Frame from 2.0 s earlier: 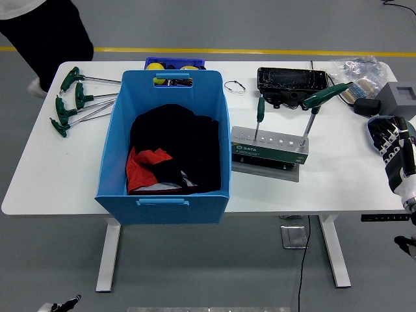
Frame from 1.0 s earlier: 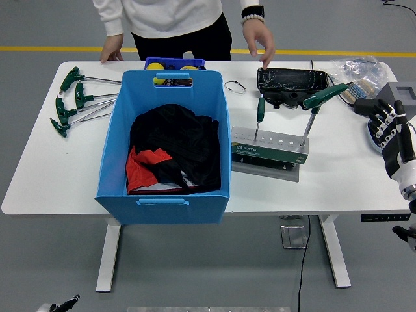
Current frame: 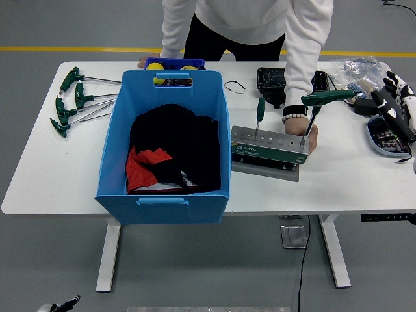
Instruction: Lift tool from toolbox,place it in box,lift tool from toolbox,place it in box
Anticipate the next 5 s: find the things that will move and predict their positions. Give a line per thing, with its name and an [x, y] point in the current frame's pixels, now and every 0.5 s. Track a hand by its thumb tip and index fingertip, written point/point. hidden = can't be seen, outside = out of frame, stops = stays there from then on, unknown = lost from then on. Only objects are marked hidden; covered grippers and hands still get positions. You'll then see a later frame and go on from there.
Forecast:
large green T-handle hex key: [318, 118] [317, 118] [317, 118] [317, 118] [317, 118] [317, 118] [316, 118] [315, 117] [314, 116] [313, 112] [315, 98]
right robot hand: [374, 92]/[388, 73] [313, 97]/[335, 38] [290, 109]/[299, 58] [296, 113]/[308, 77] [296, 113]/[311, 85] [293, 111]/[311, 85] [292, 115]/[311, 87] [289, 113]/[309, 87] [288, 112]/[309, 85] [291, 109]/[309, 80] [296, 92]/[315, 64]
left robot hand: [79, 297]/[72, 309] [78, 298]/[71, 309] [75, 297]/[69, 309] [74, 295]/[67, 310] [74, 295]/[66, 310] [74, 294]/[66, 311] [74, 294]/[65, 311] [73, 295]/[65, 311] [73, 293]/[65, 311] stops

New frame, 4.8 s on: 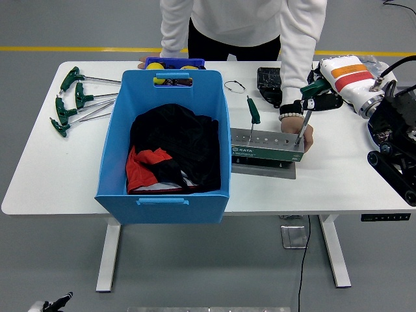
large green T-handle hex key: [313, 107] [317, 84] [269, 63] [222, 68] [184, 167] [160, 190] [150, 196] [148, 197] [148, 195] [158, 149] [168, 103]
right robot hand: [294, 104]/[309, 77] [299, 75]/[323, 45] [247, 57]/[274, 25] [198, 68]/[221, 32] [174, 177]/[162, 137] [164, 177]/[152, 132] [162, 152]/[153, 109] [195, 136]/[191, 98] [231, 127]/[232, 96] [247, 120]/[252, 89] [265, 108]/[278, 79]
left robot hand: [72, 293]/[64, 311] [68, 293]/[60, 311] [67, 295]/[59, 311] [66, 296]/[58, 311] [63, 294]/[55, 311] [63, 292]/[55, 310] [63, 292]/[54, 311] [63, 292]/[55, 311] [64, 292]/[56, 311] [66, 294]/[57, 311] [67, 296]/[59, 311]
human hand on the left: [147, 64]/[138, 66] [147, 64]/[138, 66] [147, 64]/[138, 66] [147, 64]/[138, 66] [147, 64]/[138, 66] [147, 64]/[138, 66] [147, 64]/[139, 66] [150, 120]/[137, 136] [153, 178]/[143, 198] [161, 122]/[152, 136] [167, 68]/[158, 82]
human hand on the right: [284, 138]/[301, 154] [285, 136]/[302, 152] [257, 132]/[271, 142] [234, 129]/[246, 135] [236, 129]/[247, 135] [239, 129]/[248, 135] stops

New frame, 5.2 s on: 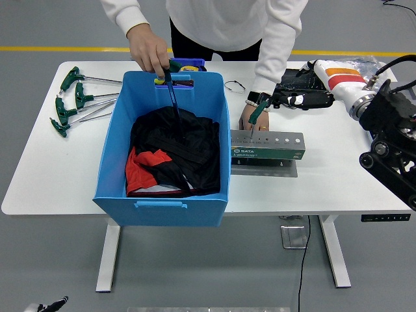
large green T-handle hex key: [170, 93] [170, 126] [170, 149] [172, 158] stops
small green T-handle hex key: [255, 124] [255, 124] [255, 124] [255, 124] [256, 124] [256, 124] [258, 125] [263, 125] [269, 124] [276, 125] [278, 123]
green and grey metal tool rack: [266, 153] [266, 153] [266, 153] [266, 153] [266, 153] [266, 153] [268, 154] [271, 154] [277, 155] [283, 157] [285, 158]
black and red cloth: [174, 153] [172, 170] stops
right robot hand: [277, 99]/[297, 75] [263, 108]/[278, 73] [234, 134]/[236, 101] [235, 143]/[236, 115] [241, 151]/[246, 126] [251, 156]/[253, 132] [256, 161]/[257, 136] [260, 161]/[263, 136] [268, 156]/[271, 132] [272, 156]/[280, 132] [271, 155]/[282, 130]
left robot hand: [68, 298]/[60, 311] [69, 296]/[61, 311] [69, 292]/[60, 311] [70, 286]/[61, 305] [71, 283]/[61, 301] [71, 280]/[61, 298] [71, 276]/[62, 293] stops
human hand on the left: [167, 68]/[162, 78] [179, 104]/[172, 113] [188, 132]/[176, 138] [174, 92]/[170, 98] [119, 35]/[121, 41] [144, 61]/[135, 61] stops
human hand on the right: [240, 129]/[248, 135] [240, 129]/[248, 135] [240, 129]/[248, 135] [240, 129]/[248, 135] [241, 129]/[248, 135] [241, 129]/[249, 135] [242, 130]/[251, 135] [245, 131]/[253, 136] [249, 132]/[258, 137] [257, 134]/[266, 139] [265, 135]/[273, 139]

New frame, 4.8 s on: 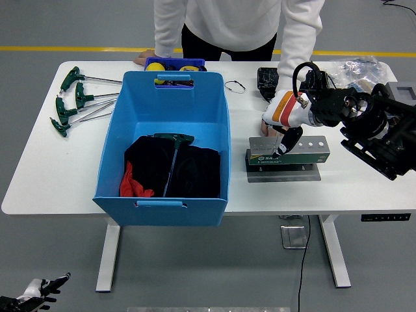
small green T-handle hex key: [280, 125] [276, 121] [273, 114] [266, 104] [249, 84] [192, 103] [162, 130] [168, 152] [178, 170] stops
green and grey metal tool rack: [287, 159] [283, 158] [281, 156] [280, 153] [270, 148] [267, 150] stops
right robot hand: [274, 157]/[284, 133] [268, 151]/[280, 126] [263, 140]/[274, 116] [257, 132]/[268, 106] [236, 112]/[249, 85] [186, 132]/[187, 101] [160, 158]/[158, 129] [174, 155]/[150, 119] [197, 143]/[161, 98] [265, 124]/[267, 75] [326, 119]/[325, 89]
left robot hand: [70, 274]/[60, 292] [68, 277]/[58, 295] [64, 282]/[55, 301] [61, 287]/[51, 306] [59, 287]/[49, 306] [58, 285]/[49, 304] [58, 281]/[48, 299] [59, 281]/[49, 299] [61, 283]/[51, 302] [65, 293]/[55, 311] [75, 302]/[67, 311]
human hand on the left: [144, 62]/[133, 62] [144, 62]/[133, 62] [144, 62]/[133, 62] [144, 62]/[133, 62] [144, 62]/[133, 62] [135, 53]/[142, 59] outside outside outside outside outside
human hand on the right: [263, 135]/[270, 140] [268, 135]/[278, 139] [265, 132]/[274, 137] [264, 128]/[273, 134] [254, 124]/[262, 128] [252, 108]/[261, 114] [201, 37]/[208, 35] outside outside outside outside

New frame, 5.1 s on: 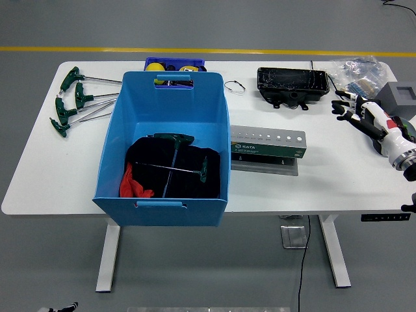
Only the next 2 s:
right robot hand: [338, 118]/[336, 92] [389, 121]/[365, 118] [368, 116]/[355, 120] [372, 121]/[358, 123] [384, 120]/[365, 122]
left robot hand: [77, 304]/[69, 311] [94, 292]/[84, 308] [92, 296]/[81, 311] [84, 299]/[75, 311] [80, 302]/[72, 311]

